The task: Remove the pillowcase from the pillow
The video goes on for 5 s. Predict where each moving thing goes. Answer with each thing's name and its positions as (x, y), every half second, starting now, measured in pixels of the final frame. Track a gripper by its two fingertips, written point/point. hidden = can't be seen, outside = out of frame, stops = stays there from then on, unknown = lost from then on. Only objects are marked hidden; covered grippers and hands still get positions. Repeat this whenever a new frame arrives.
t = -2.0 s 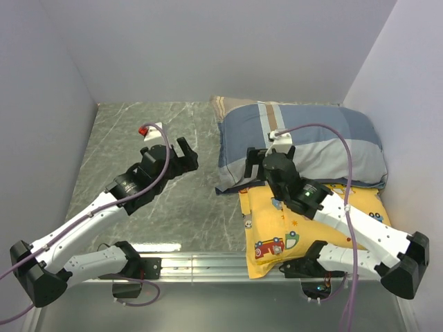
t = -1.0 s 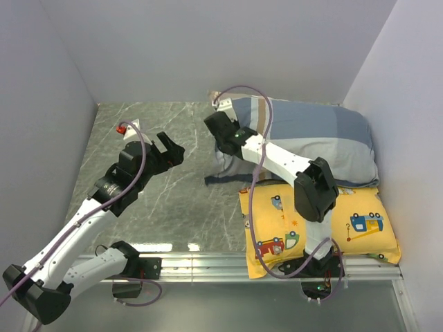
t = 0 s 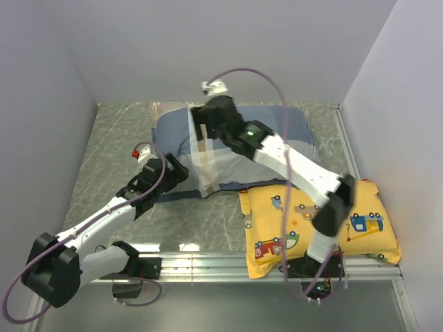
blue-grey striped pillowcase: (233, 148) (233, 147) (234, 146) (232, 146) (229, 147) (215, 147) (210, 143) (207, 139) (203, 137) (198, 137) (189, 142)
robot's left gripper: (169, 181)/(187, 170) (170, 179)/(186, 169) (176, 169)/(176, 169) (169, 149)/(169, 149) (165, 126)/(165, 126) (145, 120)/(145, 120) (129, 101)/(142, 87) (199, 97)/(219, 90) (224, 123)/(241, 123) (180, 120)/(180, 120) (175, 138)/(175, 138)
robot's right gripper: (198, 127)/(220, 120) (262, 160)/(285, 163) (265, 165)/(275, 167) (271, 136)/(271, 136) (253, 92)/(253, 92) (208, 108)/(218, 108) (226, 85)/(247, 86) (262, 128)/(281, 134) (258, 143)/(258, 143) (258, 143)/(258, 143) (252, 141)/(265, 145)

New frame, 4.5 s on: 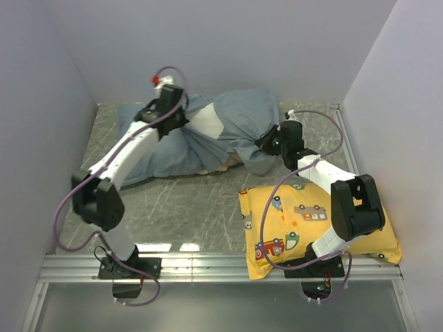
blue-grey striped pillowcase: (198, 137) (189, 142) (188, 142) (187, 141) (183, 140) (184, 138) (185, 138) (184, 138) (181, 138) (178, 137) (168, 130)
white pillow: (201, 133) (194, 138) (193, 138) (194, 136) (191, 136) (191, 134) (192, 134) (191, 135) (188, 136) (186, 135) (176, 127)
robot's left gripper: (180, 120)/(180, 120) (175, 138)/(175, 138) (177, 137)/(177, 137) (170, 135)/(170, 135) (169, 132)/(170, 132) (160, 128)/(173, 122) (172, 115)/(191, 110) (195, 106)/(217, 105) (221, 133)/(242, 136) (229, 132)/(229, 132) (208, 112)/(208, 112)
robot's right gripper: (258, 143)/(258, 143) (252, 141)/(265, 145) (209, 127)/(228, 125) (262, 135)/(262, 135) (247, 142)/(247, 142) (242, 142)/(242, 142) (243, 140)/(243, 140) (243, 141)/(243, 141) (243, 142)/(243, 142) (243, 142)/(243, 142) (245, 138)/(245, 138)

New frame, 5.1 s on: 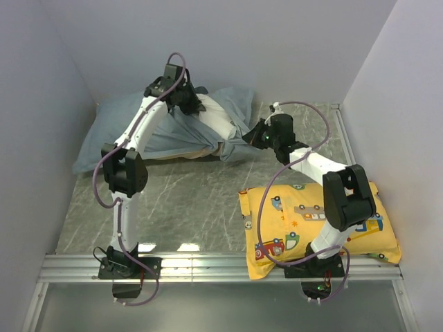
blue-grey striped pillowcase: (165, 128) (168, 125) (167, 123) (165, 121) (166, 123) (171, 127) (174, 128) (178, 131) (192, 140) (185, 137) (174, 136)
white pillow: (173, 125) (176, 123) (174, 120) (172, 118) (173, 120) (178, 124) (181, 125) (185, 128) (197, 137) (191, 135) (181, 133)
robot's left gripper: (204, 109)/(204, 109) (200, 105)/(200, 105) (197, 100)/(197, 100) (199, 97)/(199, 97) (201, 99)/(201, 99) (208, 107)/(208, 107) (204, 102)/(204, 102) (204, 105)/(204, 105) (164, 71)/(164, 71) (223, 103)/(243, 100) (220, 128)/(241, 129)
robot's right gripper: (244, 138)/(244, 138) (246, 136)/(246, 136) (242, 132)/(252, 134) (234, 136)/(249, 137) (211, 123)/(231, 124) (235, 136)/(235, 136) (240, 140)/(241, 140) (242, 141)/(242, 141) (263, 156)/(263, 156) (247, 154)/(247, 154) (240, 153)/(240, 153)

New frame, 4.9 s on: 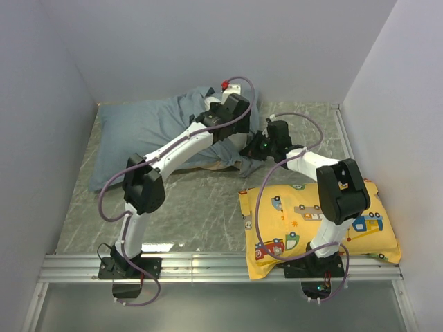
blue-grey striped pillowcase: (174, 136) (173, 136) (173, 134) (172, 132) (171, 132) (172, 132) (173, 133) (164, 143) (162, 144) (160, 146) (158, 149)
white pillow: (181, 133) (180, 133) (180, 132) (178, 130) (178, 130) (179, 130) (181, 131) (171, 144) (170, 146) (169, 148) (169, 150)
robot's left gripper: (222, 125)/(243, 126) (227, 130)/(227, 130) (224, 124)/(224, 124) (221, 120)/(221, 120) (218, 119)/(218, 119) (213, 115)/(213, 115) (206, 115)/(206, 115) (207, 166)/(207, 166) (210, 165)/(210, 165) (210, 164)/(210, 164) (199, 167)/(199, 167)
robot's right gripper: (240, 153)/(240, 153) (241, 152)/(244, 154) (245, 147)/(248, 149) (246, 145)/(246, 145) (248, 146)/(251, 147) (251, 151)/(251, 151) (243, 140)/(243, 140) (240, 145)/(246, 148) (241, 125)/(256, 127) (224, 138)/(233, 136) (251, 117)/(251, 117)

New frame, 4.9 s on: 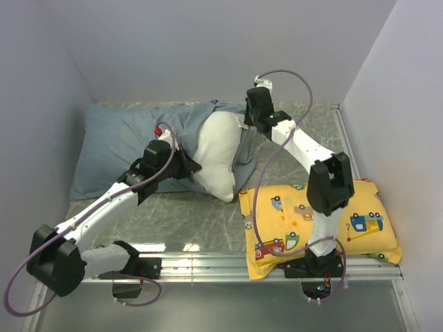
blue-grey striped pillowcase: (158, 149) (159, 148) (159, 148) (174, 144) (173, 145) (173, 145) (175, 143) (187, 144) (189, 143) (174, 144) (169, 143)
white pillow: (169, 151) (170, 148) (171, 145) (183, 141) (183, 141) (183, 141) (185, 140) (198, 139) (201, 139) (185, 141) (180, 140)
robot's left gripper: (200, 167)/(200, 167) (192, 169)/(192, 169) (203, 137)/(203, 137) (227, 126)/(227, 126) (224, 129)/(231, 126) (180, 123)/(200, 115) (164, 136)/(178, 130) (149, 127)/(149, 127) (147, 135)/(163, 126) (164, 158)/(179, 148) (171, 157)/(173, 156)
robot's right gripper: (250, 117)/(250, 117) (237, 134)/(238, 134) (241, 113)/(252, 118) (230, 128)/(246, 128) (235, 141)/(235, 141) (239, 140)/(239, 140) (241, 138)/(241, 138) (250, 134)/(250, 134) (253, 137)/(253, 137) (234, 146)/(234, 146) (233, 145)/(233, 145)

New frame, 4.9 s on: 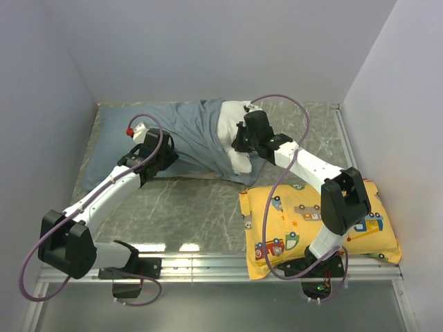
blue-grey striped pillowcase: (169, 143) (171, 143) (176, 143) (176, 145) (179, 145) (179, 146) (177, 147) stops
white pillow: (180, 140) (185, 140) (197, 139) (197, 141) (197, 142) (200, 143) (198, 142) (199, 142) (200, 142) stops
robot's left gripper: (170, 159)/(175, 154) (162, 154)/(162, 154) (116, 151)/(116, 151) (128, 135)/(139, 124) (184, 111)/(203, 108) (204, 123)/(210, 123) (198, 115)/(215, 113) (196, 91)/(214, 90) (198, 96)/(211, 96) (189, 96)/(200, 94) (187, 94)/(205, 92)
robot's right gripper: (233, 145)/(233, 145) (241, 138)/(241, 138) (254, 132)/(254, 132) (250, 144)/(259, 147) (256, 123)/(273, 128) (247, 123)/(258, 129) (247, 116)/(247, 116) (242, 110)/(242, 110) (245, 112)/(245, 112) stops

